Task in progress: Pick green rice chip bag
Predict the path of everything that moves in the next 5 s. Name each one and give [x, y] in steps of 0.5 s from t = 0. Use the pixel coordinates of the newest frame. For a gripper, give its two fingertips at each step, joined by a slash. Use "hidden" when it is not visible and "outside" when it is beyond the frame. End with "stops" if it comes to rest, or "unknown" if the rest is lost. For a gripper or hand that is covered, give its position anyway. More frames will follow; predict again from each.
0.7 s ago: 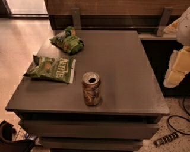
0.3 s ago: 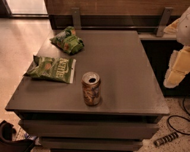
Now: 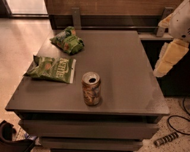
robot gripper: [157, 75]/[156, 69] [131, 52]/[130, 49] [116, 42]/[116, 39] [108, 38]/[108, 35] [98, 37]/[98, 35] [86, 39]/[86, 37] [74, 43]/[75, 40] [66, 47]/[67, 43] [61, 49]/[62, 42] [58, 51]/[60, 41] [59, 49]/[60, 42]

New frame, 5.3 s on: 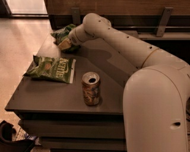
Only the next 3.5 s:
green rice chip bag: [67, 38] [67, 38] [67, 38] [67, 38] [67, 38] [71, 22] [77, 11] [81, 5]
robot gripper: [59, 48]/[60, 43] [59, 48]/[60, 43] [59, 48]/[60, 43] [59, 48]/[60, 43] [59, 47]/[60, 43] [65, 32]/[65, 27] [71, 19]/[71, 15] [75, 12]/[75, 8]

